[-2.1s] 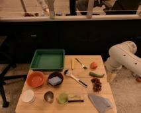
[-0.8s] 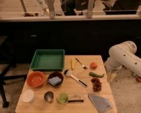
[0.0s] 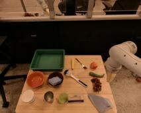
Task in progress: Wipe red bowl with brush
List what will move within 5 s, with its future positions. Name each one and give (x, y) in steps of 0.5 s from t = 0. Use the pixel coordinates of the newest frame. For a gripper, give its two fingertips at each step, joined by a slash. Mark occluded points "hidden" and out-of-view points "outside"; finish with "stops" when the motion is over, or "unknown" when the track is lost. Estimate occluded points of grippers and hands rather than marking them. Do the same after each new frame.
robot's right gripper: (108, 82)/(104, 66) (100, 81)/(102, 66) (92, 82)/(97, 68) (92, 82)/(97, 68) (89, 83)/(98, 73) (82, 88)/(90, 77) (76, 90)/(84, 78) (75, 88)/(83, 77) (75, 88)/(83, 78) (77, 86)/(82, 80) (80, 83)/(81, 82)

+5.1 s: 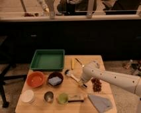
white and black dish brush: (76, 78) (75, 79) (78, 76) (79, 75) (81, 73) (80, 70) (76, 68) (70, 68) (67, 69) (64, 69) (53, 70)
robot's right gripper: (81, 83)/(81, 82) (81, 83)/(81, 82) (82, 77)/(83, 76) (83, 74)/(84, 73) (83, 71)/(84, 70) (82, 68)/(83, 67) (79, 66)/(80, 65) (71, 65)/(71, 64) (68, 66)/(69, 65) (67, 66)/(67, 65) (55, 66)/(55, 65)

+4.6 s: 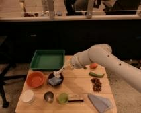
white and black dish brush: (63, 69) (51, 70) (40, 72) (36, 78) (31, 77) (30, 77) (30, 77) (30, 77) (31, 73) (33, 73) (33, 74)
robot's right gripper: (65, 66)/(65, 65) (52, 66)/(52, 65) (42, 67)/(42, 66) (37, 73)/(37, 72) (30, 73)/(31, 72) (29, 72)/(29, 71) (29, 72)/(29, 71) (29, 72)/(29, 71) (29, 69)/(30, 68) (32, 69)/(32, 68) (36, 70)/(36, 69)

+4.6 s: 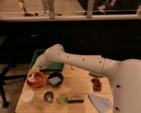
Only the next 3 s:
white and black dish brush: (33, 74) (33, 74) (33, 74) (33, 74) (40, 73) (40, 71) (32, 72)
robot's right gripper: (32, 69)/(33, 68) (38, 70)/(38, 69) (38, 66)/(39, 65) (31, 69)/(31, 68) (38, 69)/(38, 68) (39, 66)/(40, 65) (30, 67)/(30, 66)

